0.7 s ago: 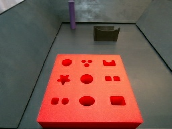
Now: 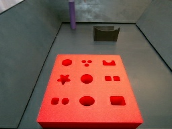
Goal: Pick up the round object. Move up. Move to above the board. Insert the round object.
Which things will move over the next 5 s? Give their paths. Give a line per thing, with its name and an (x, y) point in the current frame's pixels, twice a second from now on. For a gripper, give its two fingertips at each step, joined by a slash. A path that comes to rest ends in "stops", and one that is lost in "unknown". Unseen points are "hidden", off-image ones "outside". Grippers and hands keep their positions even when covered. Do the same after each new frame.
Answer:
purple cylinder peg: (72, 15) (72, 15) (72, 14) (72, 14) (71, 12) (71, 9) (70, 2) (69, 0) (69, 0) (72, 0) (74, 0)
gripper: (85, 2)/(69, 1) (79, 5)/(64, 3) (79, 8)/(65, 7) (76, 7)/(69, 6) (75, 6)/(68, 6) (75, 1)/(68, 1) outside outside outside outside outside

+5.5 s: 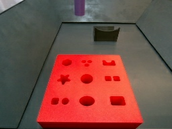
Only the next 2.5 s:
purple cylinder peg: (79, 0) (87, 0) (89, 20) (91, 39) (88, 49) (85, 55)
gripper: outside outside outside (102, 24)/(84, 24) (100, 43)/(84, 42) (93, 46)/(76, 45)

